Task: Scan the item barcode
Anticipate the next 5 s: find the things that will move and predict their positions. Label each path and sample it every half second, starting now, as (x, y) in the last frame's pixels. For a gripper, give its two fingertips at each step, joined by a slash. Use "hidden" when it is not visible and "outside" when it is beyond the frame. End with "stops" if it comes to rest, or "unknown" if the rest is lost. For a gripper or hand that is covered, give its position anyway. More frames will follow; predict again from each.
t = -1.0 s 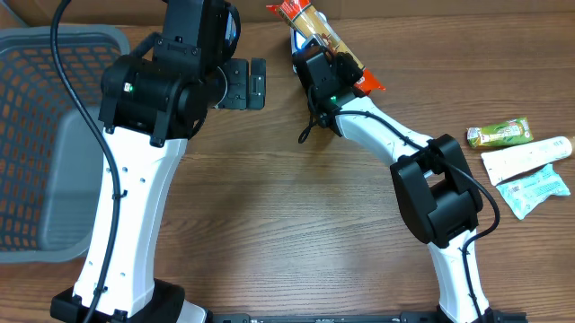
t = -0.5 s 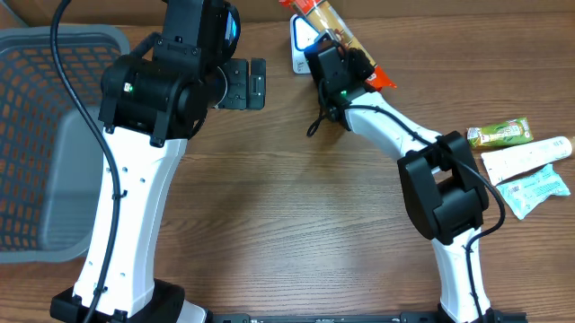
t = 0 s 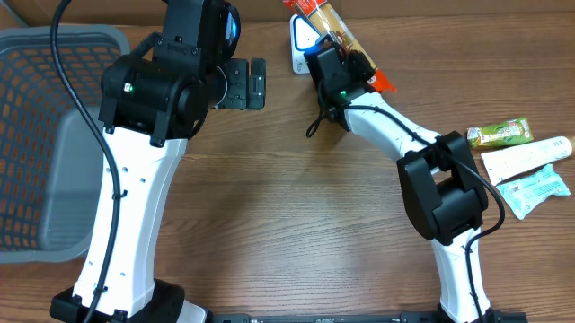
orange spaghetti packet: (340, 39) (416, 79) (492, 118) (532, 141) (523, 144) stops
robot's right gripper: (360, 64)/(364, 61) (398, 77)/(404, 76) (525, 126)/(529, 131) (512, 139)/(523, 158) (542, 77)/(569, 120) (547, 115)/outside (530, 135)/(568, 174) (497, 151)/(539, 179) (462, 159)/(504, 173) (437, 173)/(482, 175) (433, 180)/(477, 183)

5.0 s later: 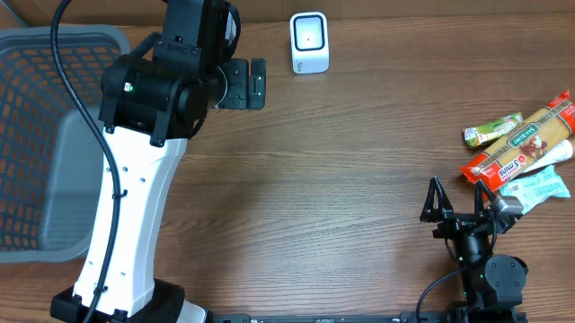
robot's left gripper: (196, 78)/(255, 79) (196, 78)/(255, 79) (196, 78)/(255, 79) (202, 52)/(261, 51) (195, 81)/(248, 80) (184, 150)/(232, 155) (180, 175)/(229, 184) (181, 189)/(228, 198) (177, 186)/(225, 195) stops

